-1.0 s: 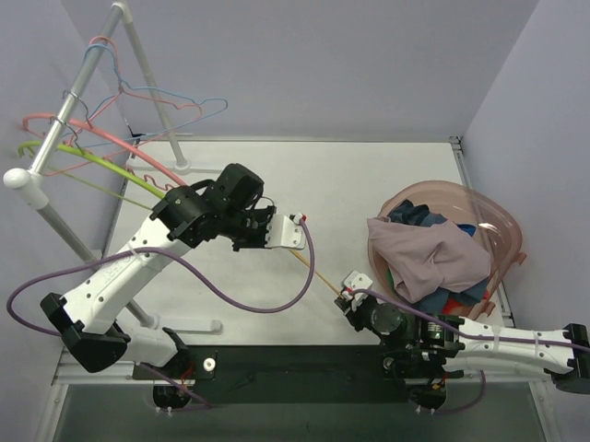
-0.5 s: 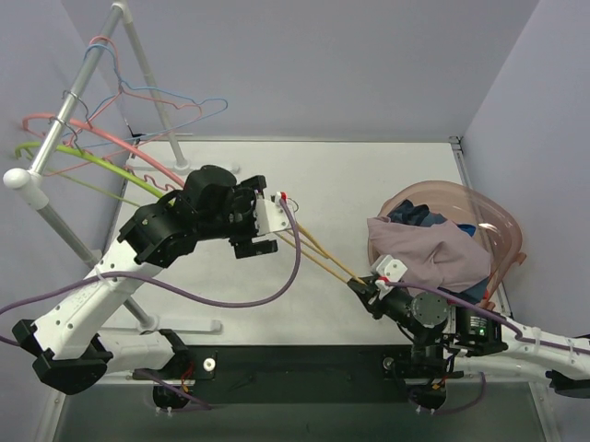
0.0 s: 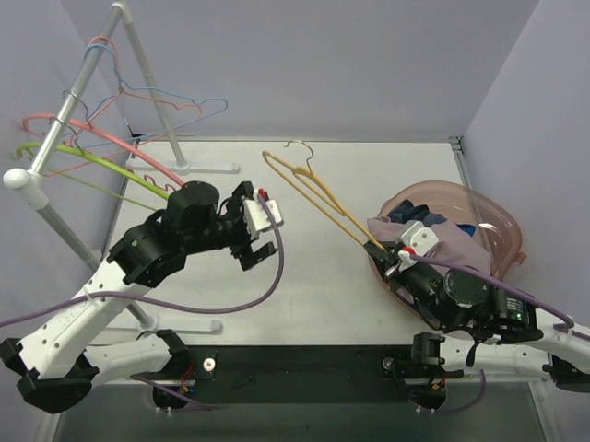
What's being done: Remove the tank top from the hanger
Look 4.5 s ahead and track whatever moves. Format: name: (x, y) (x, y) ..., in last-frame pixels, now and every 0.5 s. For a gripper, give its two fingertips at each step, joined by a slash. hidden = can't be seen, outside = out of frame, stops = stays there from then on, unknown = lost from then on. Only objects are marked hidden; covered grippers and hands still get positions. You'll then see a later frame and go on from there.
yellow hanger: (318, 195) (308, 138) (227, 126) (184, 132) (153, 124) (143, 119) (138, 125) (139, 133) (143, 137) (144, 137)
robot's left gripper: (264, 211)/(278, 249) (265, 229)/(279, 266) (277, 260)/(287, 292) (282, 266)/(292, 298) (284, 267)/(292, 299) (284, 268)/(293, 300) (285, 270)/(293, 302) (285, 269)/(293, 301) (278, 257)/(289, 291) (268, 234)/(284, 265)
robot's right gripper: (363, 244)/(363, 244) (351, 182)/(352, 182) (299, 160)/(300, 160) (243, 157)/(244, 156) (210, 148)/(211, 147) (199, 143)/(200, 143) (190, 150)/(191, 150) (187, 163)/(205, 139) (271, 175)/(303, 154) (323, 246)/(353, 240)

